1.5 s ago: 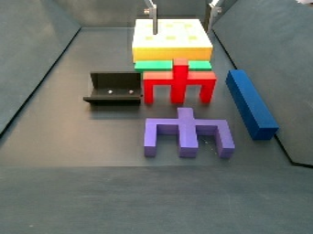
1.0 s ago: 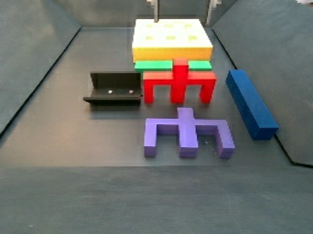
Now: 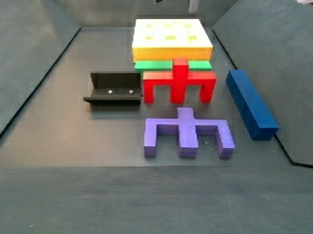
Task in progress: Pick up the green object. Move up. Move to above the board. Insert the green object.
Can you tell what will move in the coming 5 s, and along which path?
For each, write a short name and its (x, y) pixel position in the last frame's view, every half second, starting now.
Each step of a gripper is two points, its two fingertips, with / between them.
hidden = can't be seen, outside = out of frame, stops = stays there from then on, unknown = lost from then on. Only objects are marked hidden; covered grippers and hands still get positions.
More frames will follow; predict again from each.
gripper: (158, 0)/(190, 9) (164, 0)/(182, 11) (164, 19)/(171, 32) (168, 38)/(172, 51) (173, 50)/(175, 64) (178, 58)/(180, 73) (179, 58)/(181, 74) (179, 58)/(181, 74) (185, 56)/(187, 70) (186, 60)/(189, 75) (186, 62)/(188, 72)

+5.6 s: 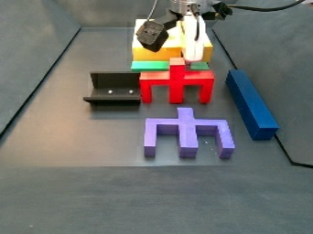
green bar: (170, 71) (172, 72) (173, 70) (177, 46) (188, 0) hidden hidden hidden hidden hidden hidden
gripper: (184, 64)/(185, 71) (184, 65)/(186, 73) (185, 66)/(187, 73) (188, 45)/(189, 51) outside outside outside outside outside outside outside

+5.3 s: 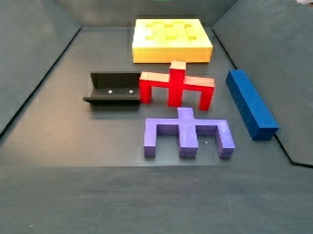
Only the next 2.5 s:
gripper: outside outside (170, 4)/(182, 4) (174, 13)/(185, 13) (175, 17)/(186, 17) (175, 17)/(186, 17)

